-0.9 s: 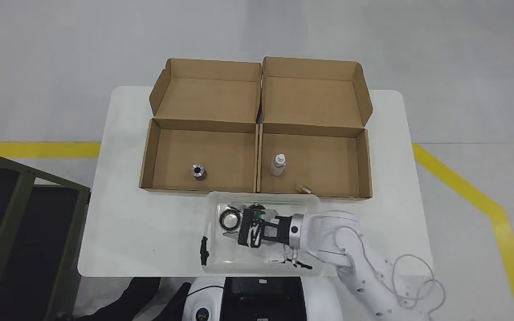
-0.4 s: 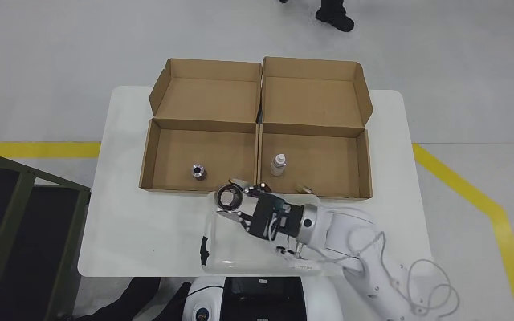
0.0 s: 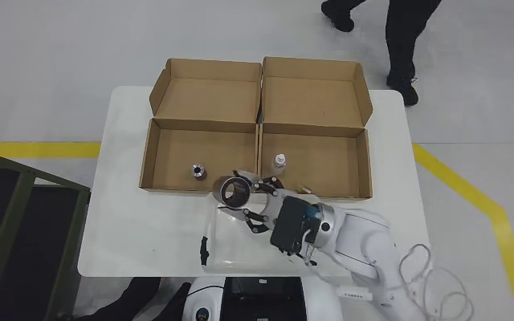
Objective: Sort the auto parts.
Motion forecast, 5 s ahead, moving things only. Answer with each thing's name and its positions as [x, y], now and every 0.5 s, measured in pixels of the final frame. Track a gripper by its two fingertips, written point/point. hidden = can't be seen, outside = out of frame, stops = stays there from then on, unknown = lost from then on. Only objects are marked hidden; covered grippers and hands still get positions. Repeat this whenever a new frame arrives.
dark metal cylindrical sleeve: [231, 191] [239, 185] [239, 182] [225, 180] [214, 177] [215, 167] [219, 167] [222, 168] stops
robot's right gripper: [220, 207]/[234, 173] [228, 202]/[244, 164] [228, 199]/[244, 163] [210, 203]/[223, 172] [204, 190]/[215, 164] [206, 176]/[217, 154] [211, 173]/[222, 154] [212, 175]/[222, 156] [204, 182]/[229, 140] [196, 197]/[221, 142] [214, 225]/[234, 165]

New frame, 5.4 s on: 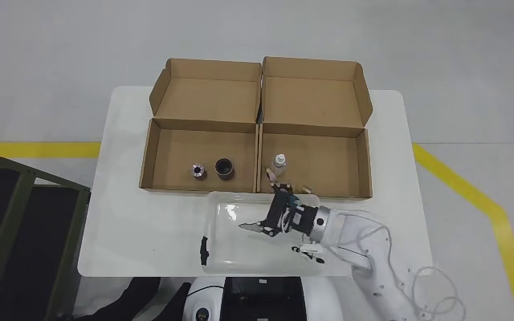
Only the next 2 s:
robot's right gripper: [240, 229]/[262, 172] [279, 214]/[311, 166] [314, 202]/[357, 165] [351, 201]/[403, 175] [358, 207]/[411, 180]

